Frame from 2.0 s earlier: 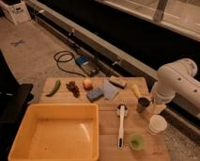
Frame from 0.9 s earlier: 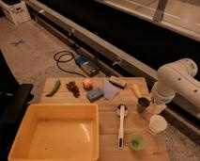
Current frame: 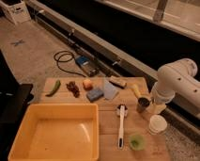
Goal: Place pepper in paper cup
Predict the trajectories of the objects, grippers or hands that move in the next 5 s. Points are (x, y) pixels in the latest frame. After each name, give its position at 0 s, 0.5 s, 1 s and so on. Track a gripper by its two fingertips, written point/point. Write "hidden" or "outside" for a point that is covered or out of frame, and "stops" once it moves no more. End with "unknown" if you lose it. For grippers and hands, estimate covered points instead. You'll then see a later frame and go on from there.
robot's right gripper: (154, 115)/(150, 96) (154, 114)/(149, 95) (139, 97)/(131, 80) (120, 94)/(110, 78) (120, 94)/(111, 78) (111, 95)/(100, 80) (94, 93)/(82, 79) (75, 93)/(61, 81) (75, 93)/(60, 81) (71, 90)/(57, 79) (58, 90)/(43, 81)

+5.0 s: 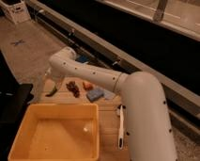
robot's right gripper: (58, 90)/(43, 81) (55, 91)/(40, 82) (55, 92)/(41, 83) (56, 92)/(43, 84) (61, 94)/(48, 86) (61, 94)/(49, 87) (59, 95)/(49, 89) (55, 92)/(53, 91) (54, 94)/(53, 93) stops

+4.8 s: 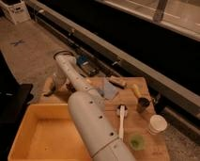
green pepper: (52, 90) (51, 91) (47, 88) (51, 88) (65, 85) (75, 87) (81, 92) (82, 93) (88, 94) (106, 98) (122, 107)
robot's right gripper: (54, 94)/(53, 93) (53, 93)/(52, 92) (47, 89)/(46, 88) (51, 94)/(50, 93) (67, 88)/(66, 87) (80, 87)/(80, 86) (84, 95)/(84, 94) (84, 97)/(84, 96) (89, 97)/(88, 96) (108, 100)/(107, 99) (130, 115)/(129, 113)

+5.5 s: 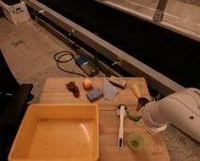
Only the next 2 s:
green pepper: (136, 117) (137, 117) (148, 118) (152, 118) (152, 118)
robot's right gripper: (138, 121)/(138, 119) (139, 120)/(139, 118) (151, 122)/(151, 120) (156, 121)/(156, 120) (154, 121)/(155, 119)

